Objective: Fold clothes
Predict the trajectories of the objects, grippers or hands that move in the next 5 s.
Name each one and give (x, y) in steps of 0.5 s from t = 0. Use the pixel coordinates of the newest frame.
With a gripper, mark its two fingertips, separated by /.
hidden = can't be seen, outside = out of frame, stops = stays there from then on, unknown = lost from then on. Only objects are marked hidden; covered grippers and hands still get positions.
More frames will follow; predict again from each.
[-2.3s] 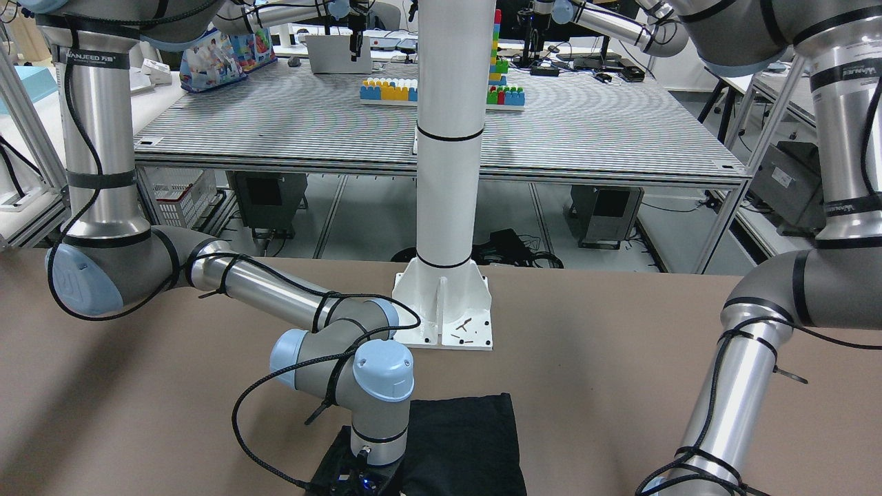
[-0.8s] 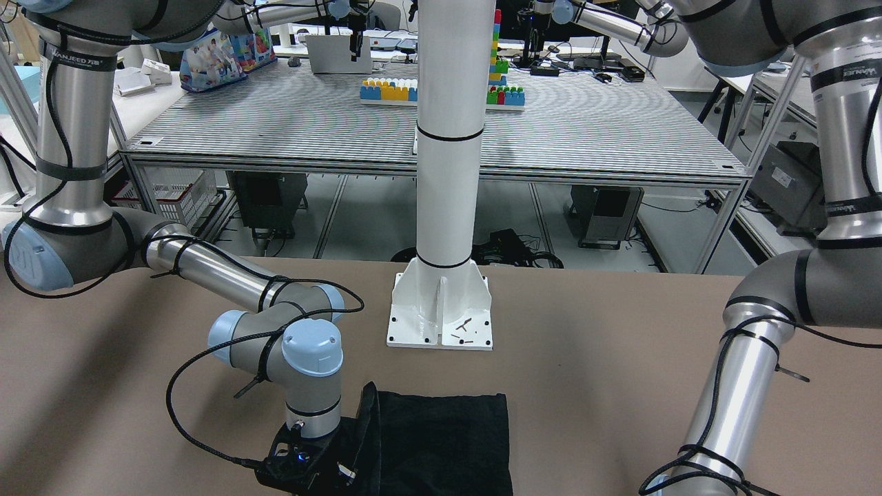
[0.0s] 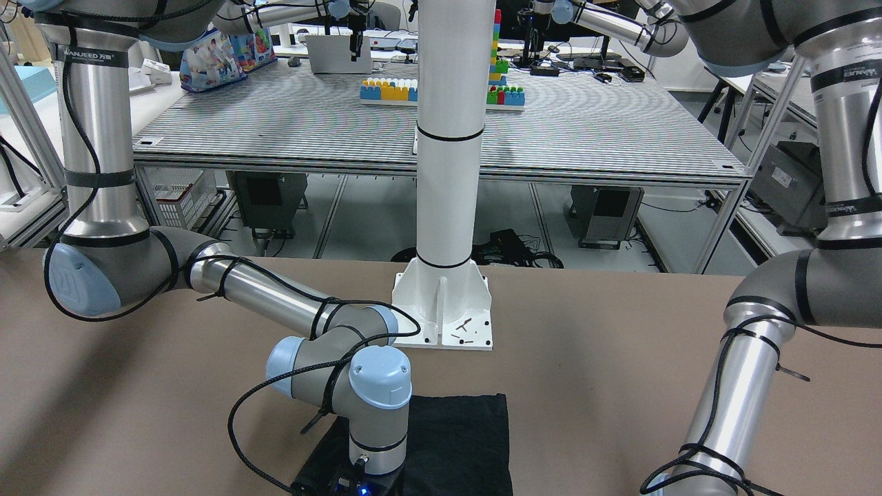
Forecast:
left gripper: outside outside outside outside outside outside (360, 460)/(404, 468) (348, 455)/(392, 463) (332, 448)/(377, 455) (317, 442)/(362, 448) (305, 438)/(351, 442)

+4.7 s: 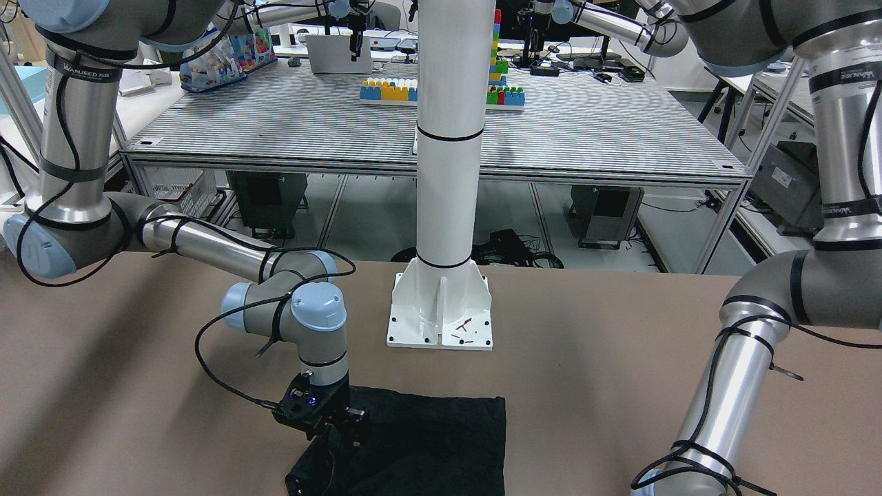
left gripper: (311, 440)/(357, 445) (302, 437)/(348, 441) (293, 435)/(339, 437) (288, 433)/(334, 433) (291, 432)/(336, 432) (292, 431)/(338, 431) (292, 431)/(338, 431) (291, 431)/(337, 431) (300, 425)/(340, 427) (312, 417)/(344, 422) (325, 414)/(348, 418)
right gripper: outside outside outside (513, 441)/(554, 449) (491, 413)/(527, 419) (481, 397)/(510, 403) (484, 398)/(503, 404) (491, 399)/(498, 401) stops

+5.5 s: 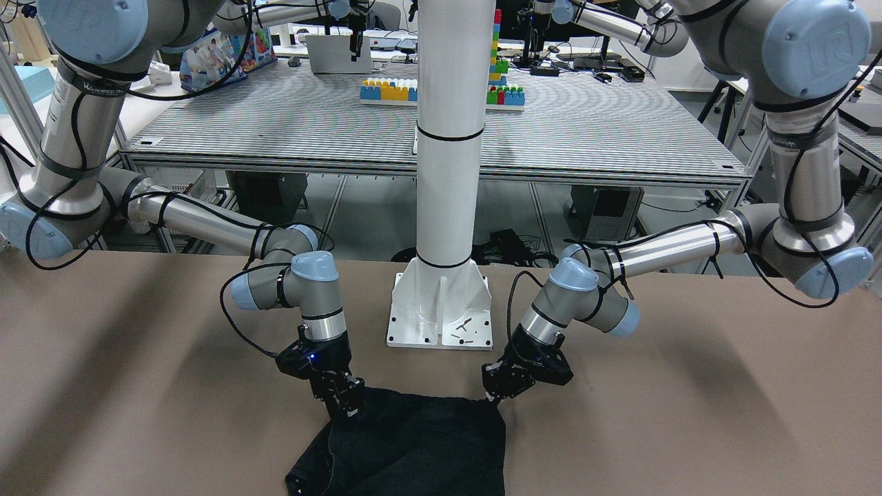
black garment: (408, 449) (407, 447) (407, 440) (407, 426) (402, 432) (391, 467) (374, 485) (351, 486) stops
left gripper: (339, 412)/(351, 415) (343, 404)/(352, 406) (346, 391)/(353, 392) (346, 369)/(353, 370) (336, 383)/(343, 384) (313, 452)/(320, 452) (300, 488)/(309, 486) outside outside outside outside
right gripper: (489, 400)/(495, 402) (486, 393)/(491, 396) (484, 382)/(489, 384) (484, 360)/(489, 363) (484, 347)/(489, 350) outside outside outside outside outside outside

